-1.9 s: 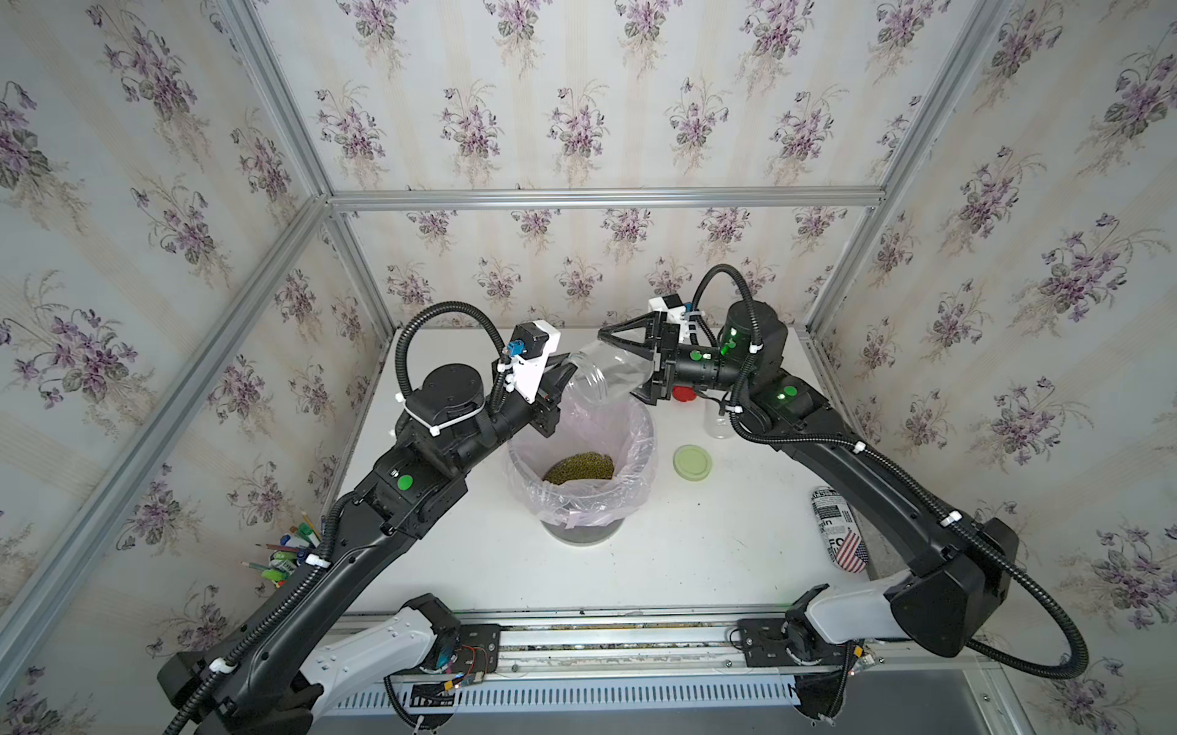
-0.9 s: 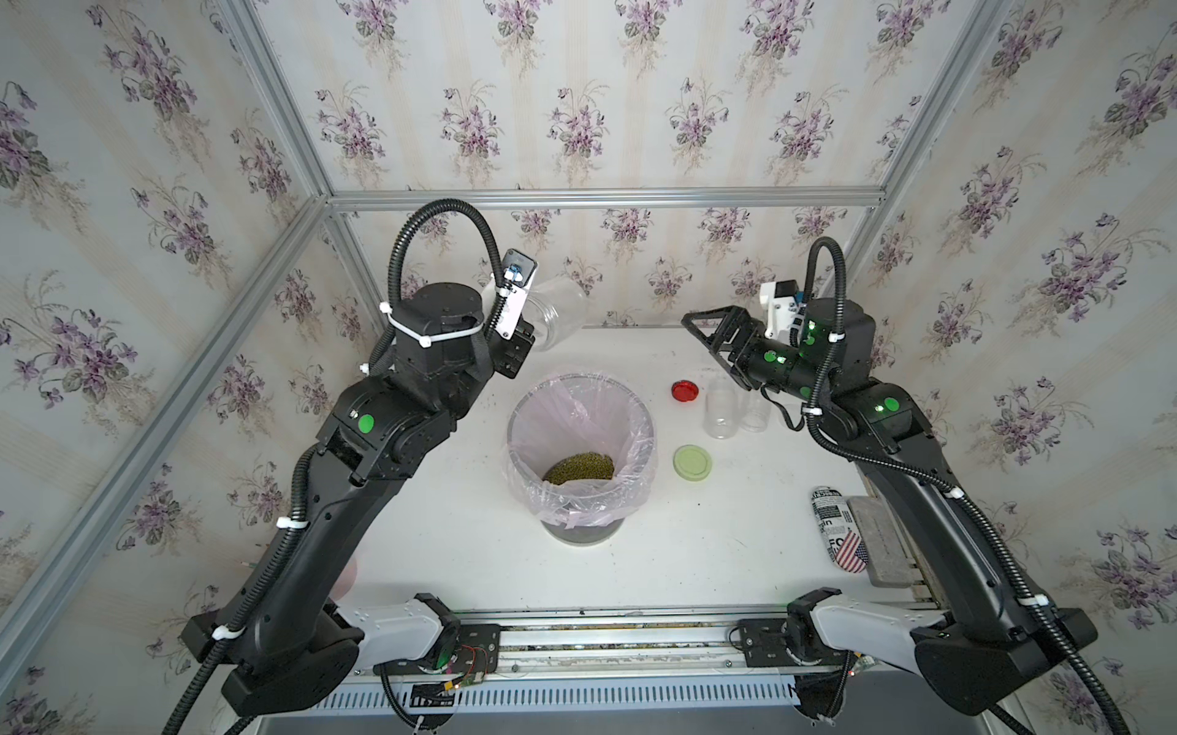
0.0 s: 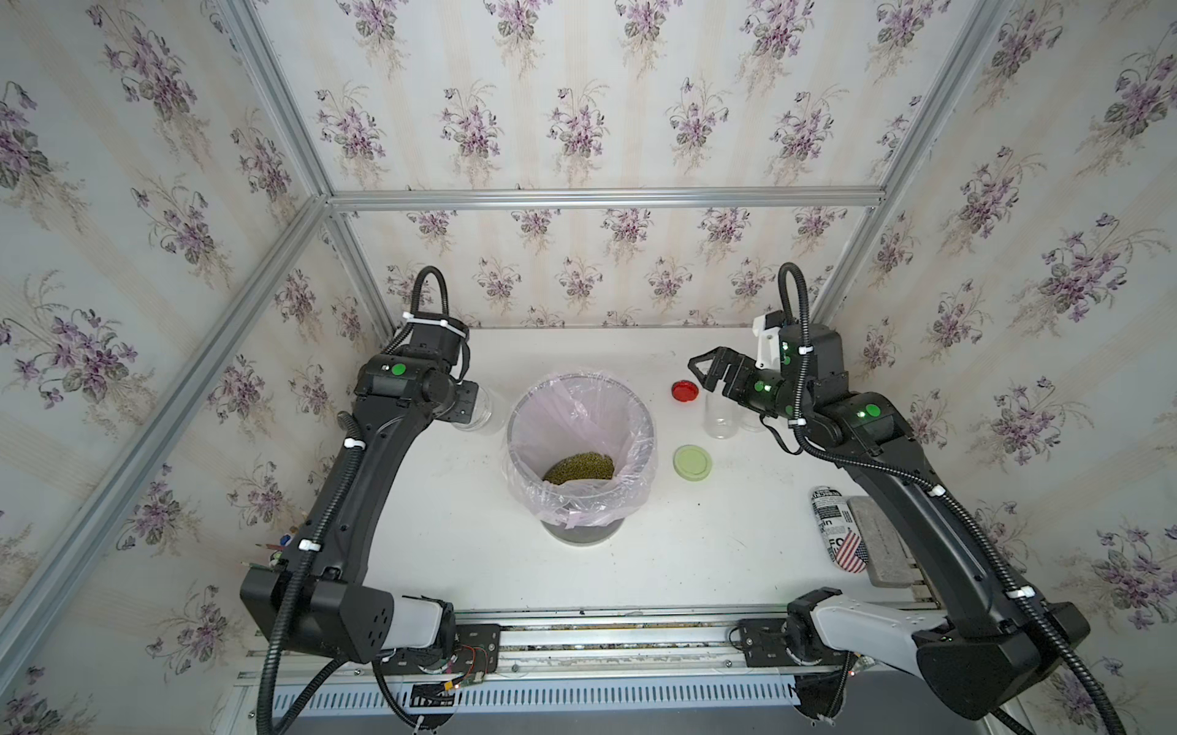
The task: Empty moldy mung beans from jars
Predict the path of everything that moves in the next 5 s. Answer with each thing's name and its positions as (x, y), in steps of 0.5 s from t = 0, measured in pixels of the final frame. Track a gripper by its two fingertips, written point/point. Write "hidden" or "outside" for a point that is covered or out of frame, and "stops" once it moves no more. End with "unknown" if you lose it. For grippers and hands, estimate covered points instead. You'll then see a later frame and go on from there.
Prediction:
clear plastic jar: (482, 410) (482, 435) (483, 450) (486, 454) stops
robot's left gripper: (447, 402)/(454, 403) (457, 430)/(463, 431) (459, 451)/(465, 452) (462, 448)/(468, 449) (459, 445)/(487, 449) (450, 431)/(490, 436) (417, 404)/(473, 406) (403, 395)/(462, 388) (405, 389)/(462, 376) (404, 389)/(460, 373) (416, 378)/(472, 372)
robot's right gripper: (693, 363)/(732, 381) (695, 373)/(734, 391) (694, 373)/(731, 392) (695, 377)/(732, 396) (696, 374)/(733, 394) (699, 371)/(736, 391) (727, 359)/(773, 379) (783, 359)/(840, 381) (806, 362)/(865, 388) (807, 365)/(868, 388) (797, 369)/(859, 387)

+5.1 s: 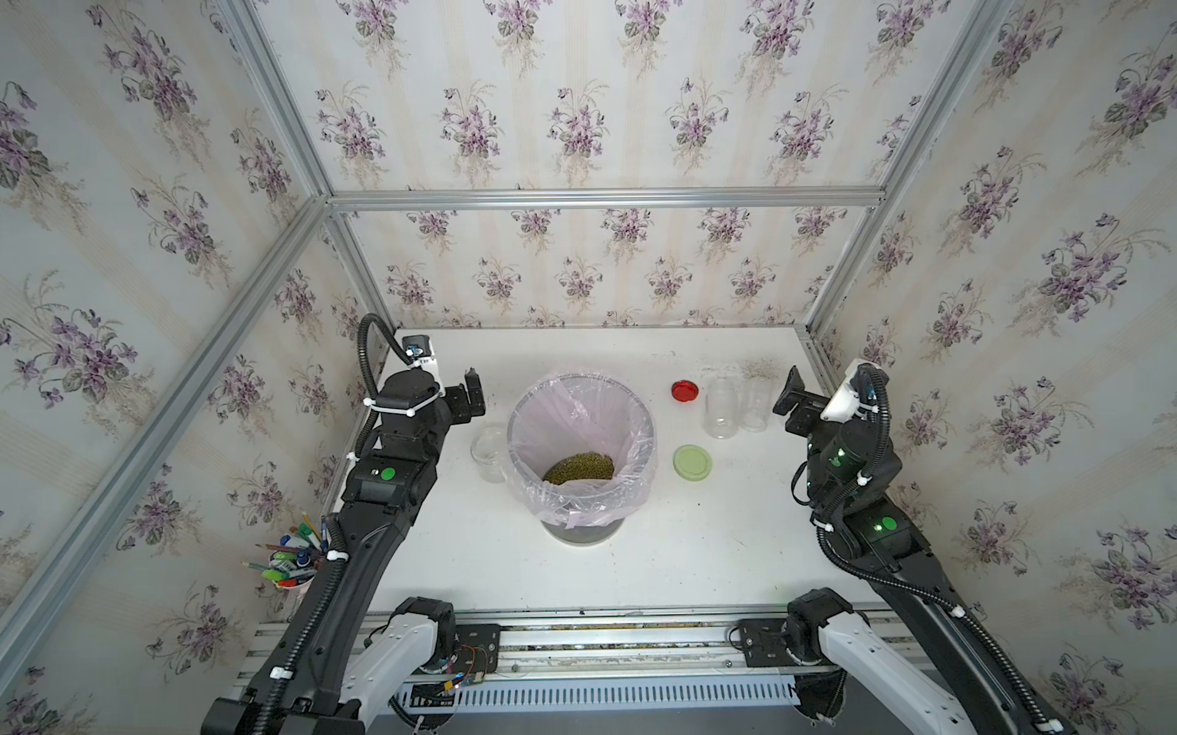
robot's left gripper: (415, 378)/(471, 372) (405, 380)/(463, 373) (405, 394)/(462, 388) (393, 425)/(449, 416) (428, 449)/(478, 446) (440, 445)/(488, 444) (406, 408)/(460, 400) (409, 452)/(465, 453) (455, 463)/(503, 469) (463, 470)/(509, 476) (471, 479)/(514, 483)
robot's right gripper: (796, 369)/(857, 387) (789, 372)/(850, 388) (786, 379)/(844, 396) (775, 390)/(827, 408) (766, 395)/(814, 415) (771, 403)/(818, 424) (768, 402)/(813, 423) (769, 400)/(814, 421) (773, 400)/(818, 422) (782, 402)/(827, 426) (785, 404)/(830, 429)

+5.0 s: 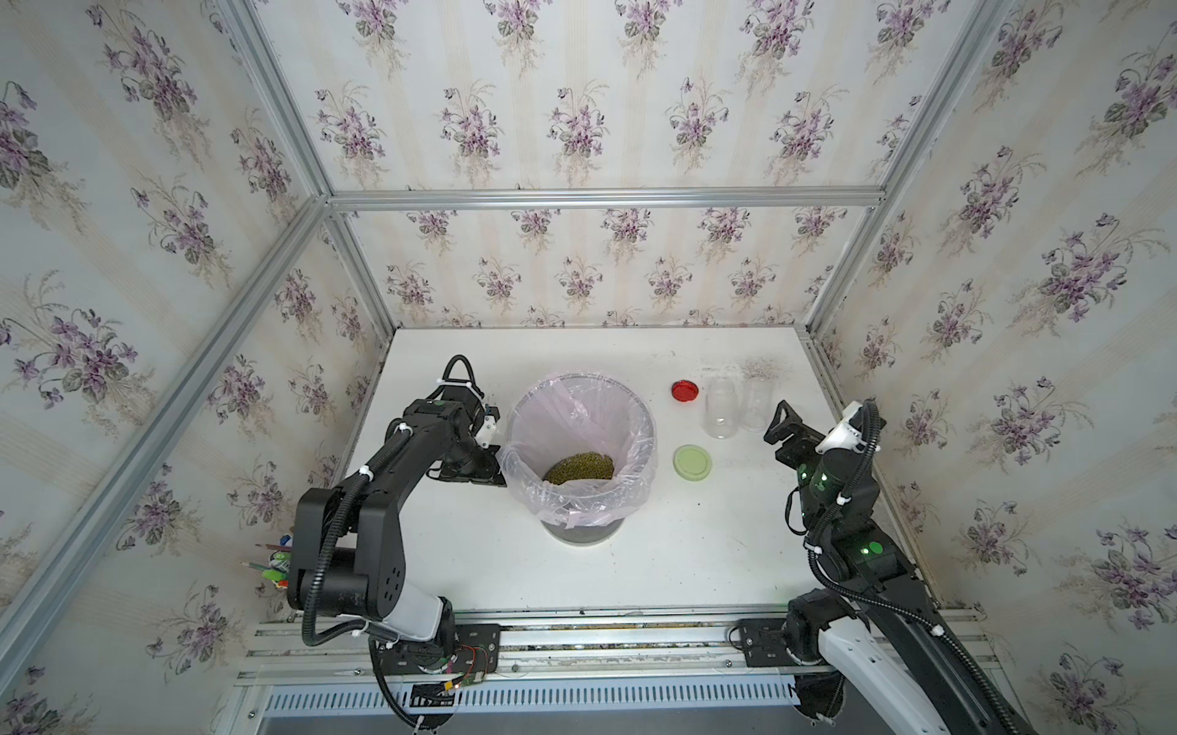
clear plastic jar: (493, 454) (498, 441) (506, 421) (515, 410) stops
robot's left gripper: (471, 479)/(514, 483) (479, 467)/(521, 467) (486, 445)/(527, 442) (498, 422)/(538, 416) (487, 435)/(529, 433) (430, 446)/(480, 442) (434, 453)/(481, 448) (453, 434)/(497, 434) (462, 423)/(505, 427) stops
robot's right gripper: (785, 404)/(830, 429) (785, 409)/(831, 434) (786, 410)/(832, 435) (788, 410)/(834, 436) (787, 408)/(832, 434) (780, 412)/(824, 436) (774, 413)/(817, 437) (771, 417)/(813, 441) (769, 419)/(813, 441) (755, 434)/(803, 451) (769, 439)/(820, 454)

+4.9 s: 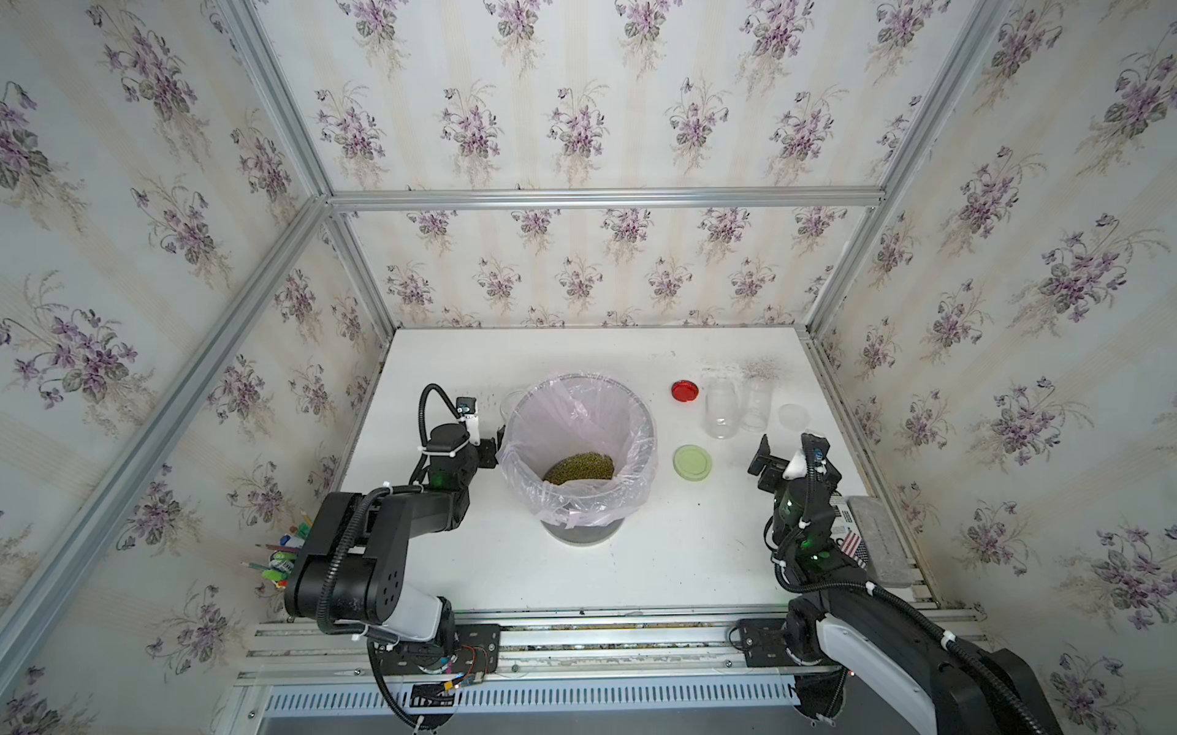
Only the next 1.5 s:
robot's right gripper: (767, 438)/(818, 453) (777, 439)/(828, 457) (766, 433)/(816, 448) (757, 410)/(805, 420)

